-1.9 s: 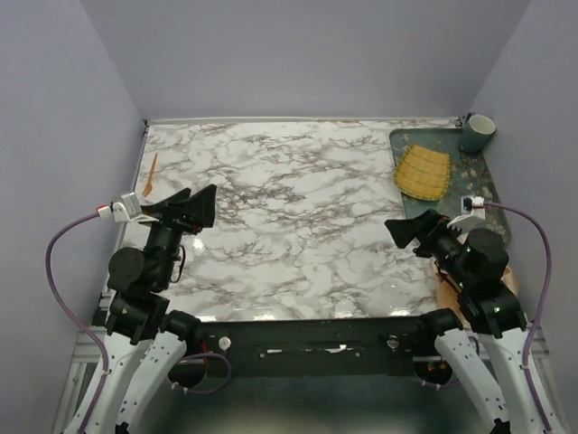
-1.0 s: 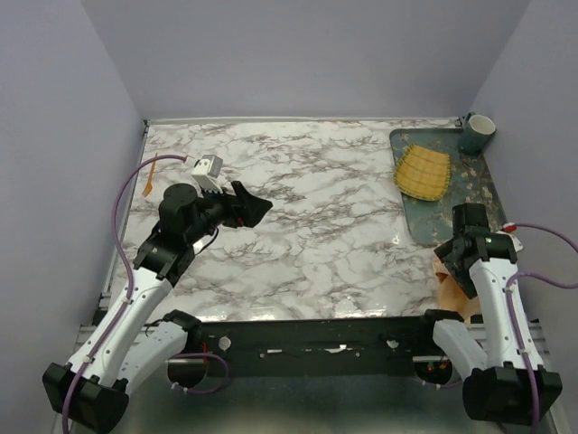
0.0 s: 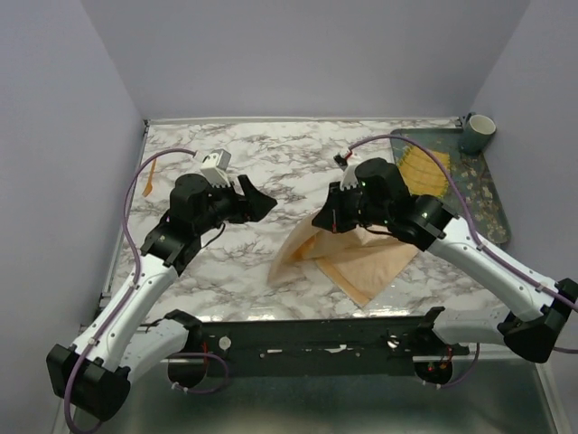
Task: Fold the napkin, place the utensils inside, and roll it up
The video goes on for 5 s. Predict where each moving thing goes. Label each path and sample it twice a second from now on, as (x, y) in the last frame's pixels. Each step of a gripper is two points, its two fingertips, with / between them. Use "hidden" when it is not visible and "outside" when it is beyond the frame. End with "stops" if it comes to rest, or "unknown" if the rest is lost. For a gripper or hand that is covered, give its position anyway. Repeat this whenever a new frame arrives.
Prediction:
peach cloth napkin: (348, 254) (334, 257) (334, 256) (334, 255) (332, 255) (331, 255) (328, 253) (307, 245) (291, 239) stops
robot's left gripper: (255, 200)/(276, 201) (258, 216)/(277, 214) (272, 259)/(295, 265) (266, 273)/(281, 277) (263, 250)/(263, 250) (276, 242)/(279, 242) (314, 267)/(314, 267) (270, 228)/(284, 230) (254, 256)/(269, 250) (261, 258)/(270, 245) (269, 246)/(271, 238)
robot's right gripper: (313, 220)/(313, 220) (333, 234)/(333, 234) (330, 229)/(352, 226) (327, 242)/(343, 240) (340, 265)/(358, 265) (351, 291)/(369, 289) (352, 295)/(352, 295) (292, 234)/(292, 234) (284, 240)/(284, 240) (282, 241)/(282, 241) (279, 244)/(279, 244)

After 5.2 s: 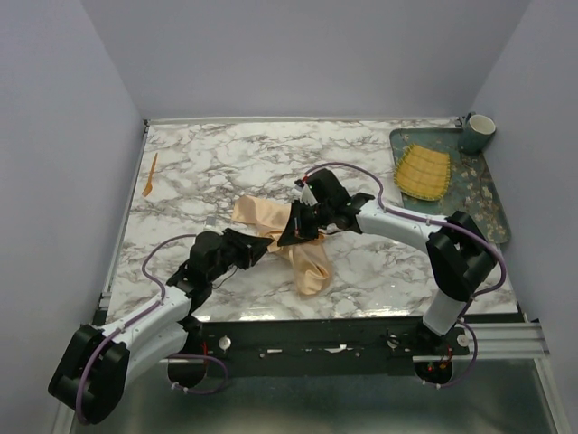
peach cloth napkin: (288, 238) (288, 238) (287, 233) (292, 143) (285, 115) (276, 117) (290, 198) (285, 222) stops
robot's left gripper: (271, 242)/(271, 239) (269, 244)/(269, 244) (246, 222)/(246, 222) (180, 77)/(180, 77) outside (192, 79)/(192, 79) (208, 240)/(208, 240) (176, 231)/(194, 209) (229, 214)/(241, 207) (224, 217)/(239, 209) (184, 216)/(208, 201)
robot's right gripper: (279, 244)/(279, 244) (285, 241)/(285, 241) (313, 214)/(313, 214) (378, 66)/(378, 66) (375, 22)/(375, 22) (362, 119)/(362, 119) (351, 261)/(351, 261) (362, 244)/(380, 250) (355, 202)/(362, 204) (349, 184)/(352, 186) (353, 186)/(362, 189)

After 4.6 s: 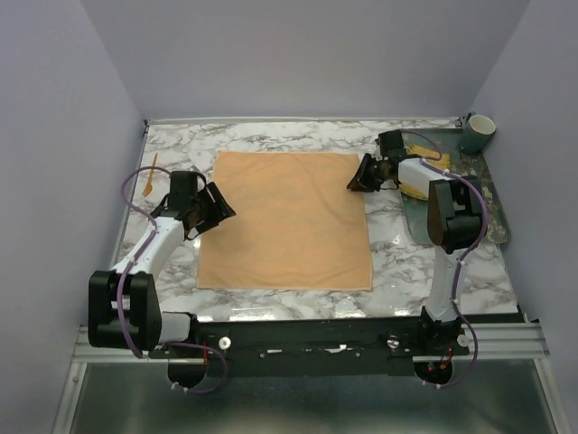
peach cloth napkin: (285, 222) (288, 222) (289, 222) (289, 222) (289, 222) (288, 222) (291, 221) (300, 215) (308, 208) (313, 203) (315, 200)
robot's left gripper: (218, 222)/(234, 212) (176, 217)/(201, 200) (133, 214)/(154, 190) (132, 215)/(152, 189) (131, 214)/(150, 188) (130, 214)/(149, 188) (137, 223)/(155, 197) (166, 228)/(185, 206) (188, 224)/(208, 205) (194, 221)/(214, 203) (197, 218)/(216, 200)
robot's right gripper: (349, 187)/(352, 189) (341, 185)/(354, 186) (223, 262)/(233, 249) (198, 280)/(202, 273) (198, 293)/(203, 282) (198, 288)/(198, 288) (212, 257)/(212, 257) (270, 202)/(270, 202) (313, 181)/(313, 181) (330, 160)/(330, 160) (340, 154)/(340, 154)

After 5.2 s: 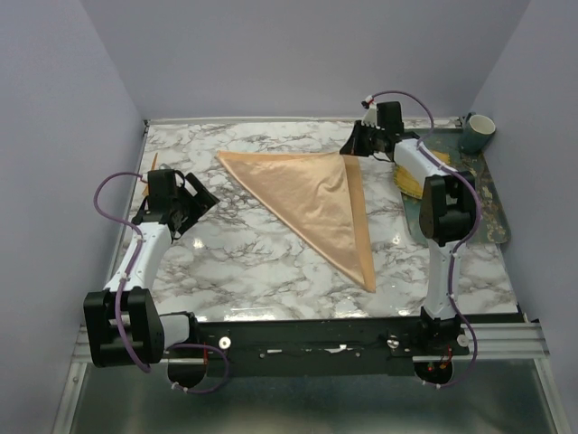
robot's left gripper: (197, 218)/(217, 200) (198, 217)/(218, 199) (199, 217)/(219, 199) (200, 217)/(220, 199) (203, 213)/(222, 195) (237, 157)/(238, 155) (242, 149)/(242, 149) (234, 156)/(234, 156) stops
robot's right gripper: (342, 152)/(342, 152) (349, 150)/(349, 150) (353, 148)/(353, 148) (355, 147)/(355, 147) (355, 147)/(356, 148) (356, 154)/(368, 157) (314, 219)/(317, 220) (326, 246)/(328, 246) (349, 264)/(351, 264) (360, 269)/(362, 270) (369, 275)/(371, 276)

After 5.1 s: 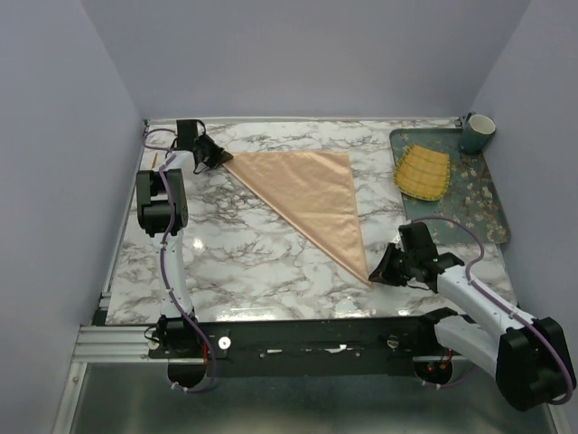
orange plastic fork: (150, 176) (150, 176) hidden (150, 176) hidden (150, 176) (151, 179) (246, 186) (317, 222) hidden hidden
robot's left gripper: (229, 156)/(229, 156) (236, 153)/(237, 152) (170, 150)/(191, 136) (154, 167)/(165, 159) (150, 173)/(164, 164) (137, 183)/(152, 173) (150, 185)/(150, 185) (242, 191)/(242, 191) (299, 235)/(299, 235) (302, 237)/(302, 237) (304, 240)/(304, 240)
robot's right gripper: (371, 277)/(372, 278) (344, 228)/(348, 229) (312, 229)/(325, 226) (311, 235)/(322, 232) (310, 237)/(321, 233) (311, 238)/(322, 235) (311, 236)/(322, 233) (309, 215)/(325, 199) (324, 197)/(337, 189) (322, 245)/(325, 241) (319, 249)/(319, 248)

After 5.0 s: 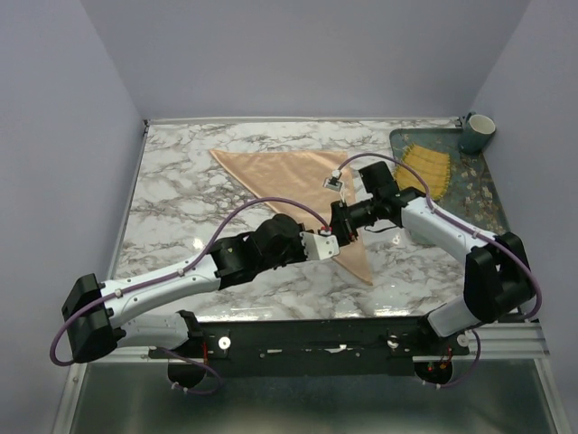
orange plastic fork: hidden (312, 218) (306, 209) (298, 198) (297, 203) (294, 200) (291, 203) (280, 196) (283, 200) stops
robot's left gripper: (304, 240)/(304, 240) (274, 197)/(298, 217) (269, 186)/(285, 174) (282, 186)/(283, 184) (277, 182)/(277, 182) (276, 179)/(276, 179) (274, 182)/(274, 182) (220, 184)/(238, 170) (209, 185)/(227, 171) (210, 189)/(227, 175) (211, 190)/(228, 177)
robot's right gripper: (318, 249)/(319, 248) (318, 233)/(318, 233) (307, 218)/(307, 218) (298, 206)/(298, 206) (280, 199)/(288, 193) (284, 206)/(289, 202) (285, 202)/(286, 200) (278, 200)/(278, 200) (281, 203)/(281, 203) stops

